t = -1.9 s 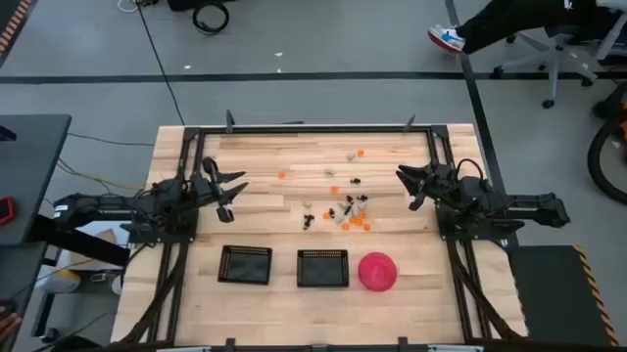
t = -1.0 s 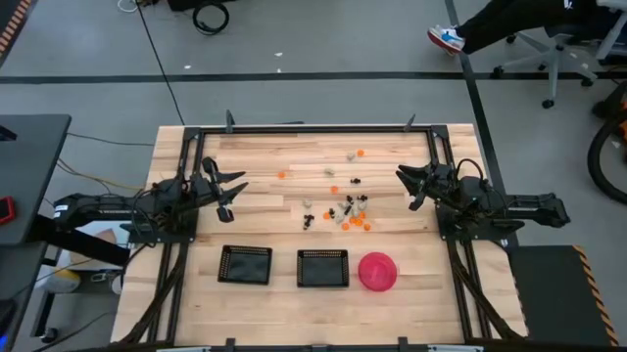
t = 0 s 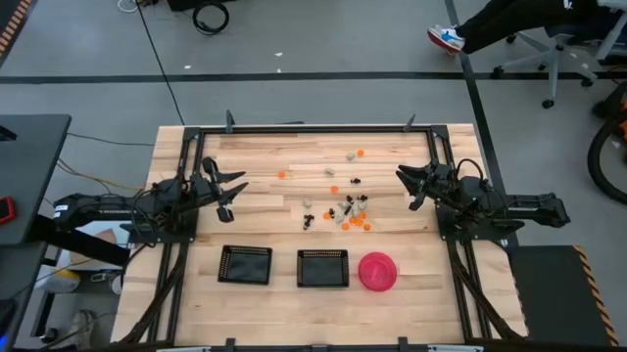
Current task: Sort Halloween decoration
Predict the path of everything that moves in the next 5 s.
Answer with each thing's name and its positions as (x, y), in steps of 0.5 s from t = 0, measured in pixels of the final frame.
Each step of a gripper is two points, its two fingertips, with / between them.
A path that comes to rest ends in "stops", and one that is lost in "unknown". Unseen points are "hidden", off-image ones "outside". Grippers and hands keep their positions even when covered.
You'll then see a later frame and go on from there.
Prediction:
robot's left gripper: (246, 176)/(248, 184) (246, 176)/(248, 184) (246, 176)/(248, 184) (246, 176)/(248, 184) (246, 176)/(248, 184) (245, 175)/(247, 183) (247, 183)/(248, 190) (253, 182)/(254, 189) (265, 168)/(267, 175) (275, 176)/(276, 183) (273, 180)/(274, 186)
robot's right gripper: (396, 171)/(398, 166) (396, 171)/(398, 166) (396, 171)/(398, 166) (396, 171)/(398, 166) (396, 171)/(398, 166) (396, 171)/(398, 166) (399, 167)/(401, 163) (401, 165)/(403, 161) (385, 177)/(388, 173) (359, 187)/(362, 181) (354, 196)/(359, 187)

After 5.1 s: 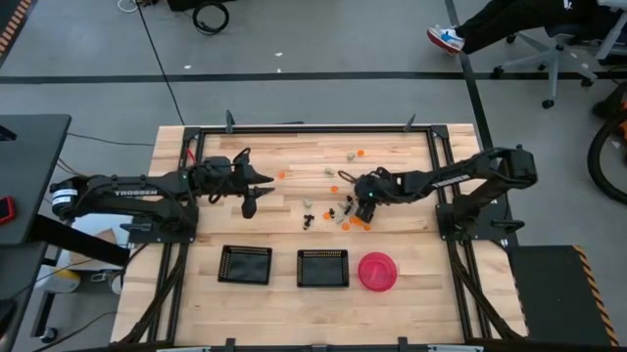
robot's right gripper: (357, 200)/(362, 190) (359, 205)/(364, 195) (362, 210)/(367, 199) (361, 209)/(366, 200) (361, 207)/(364, 202) (356, 206)/(359, 199) (351, 207)/(355, 197) (355, 209)/(358, 199) (355, 208)/(358, 201) stops

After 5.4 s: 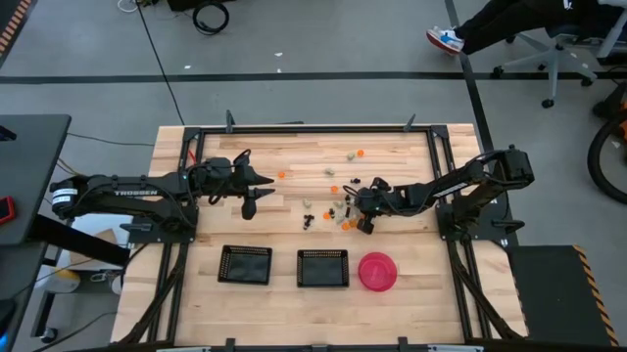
gray miniature skull: (354, 207) (351, 205) (349, 203) (341, 228) (334, 252) (324, 259) (314, 261) (308, 262) stops
robot's right gripper: (356, 204)/(356, 204) (355, 205)/(355, 204) (352, 207)/(352, 206) (337, 224)/(337, 224) (335, 258)/(335, 257) (335, 267)/(335, 262) (332, 245)/(333, 236) (339, 225)/(341, 213) (339, 220)/(342, 208) stops

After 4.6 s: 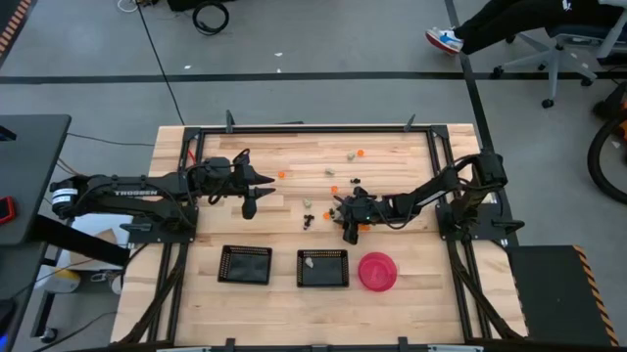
gray miniature skull: (339, 218) (339, 218) (341, 217) (341, 216) (341, 216) hidden hidden hidden hidden hidden (325, 258)
robot's right gripper: (336, 222)/(339, 211) (337, 219)/(339, 211) (340, 215)/(342, 208) (341, 215)/(344, 205) (339, 215)/(345, 203) (335, 217)/(342, 206) (341, 216)/(347, 207) (344, 216)/(351, 208) (347, 215)/(350, 210) (343, 215)/(346, 210) (324, 253)/(324, 248)

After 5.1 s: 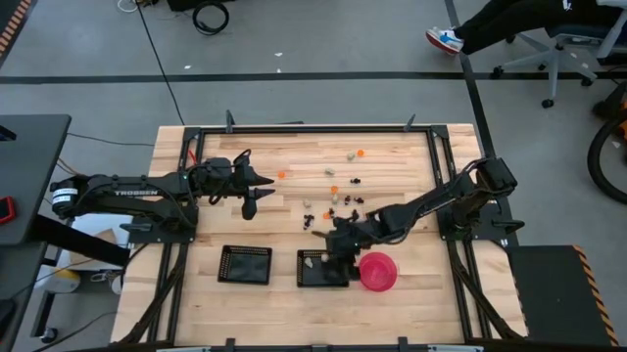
gray miniature skull: (325, 258) (330, 266) (337, 277) stops
gray miniature skull: (335, 199) hidden hidden hidden hidden hidden hidden hidden (329, 252) (330, 265) (334, 267)
robot's right gripper: (327, 262)/(326, 255) (325, 260)/(324, 248) (327, 216)/(330, 205) (329, 207)/(335, 192) (331, 204)/(336, 192) (335, 203)/(338, 196) (334, 203)/(337, 196) (327, 228)/(328, 221) (329, 264)/(327, 257) (336, 265)/(334, 252) (355, 228)/(358, 217)

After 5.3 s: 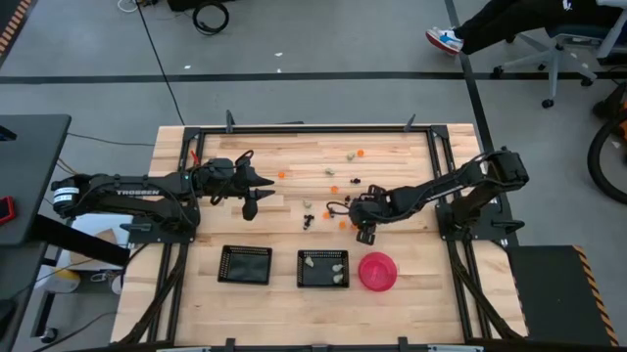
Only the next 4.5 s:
robot's right gripper: (357, 221)/(360, 211) (359, 222)/(361, 213) (359, 220)/(360, 215) (357, 220)/(360, 212) (352, 219)/(354, 209) (353, 217)/(355, 211) (342, 218)/(343, 213) (329, 257)/(328, 249) (336, 250)/(335, 241) (355, 235)/(357, 221)

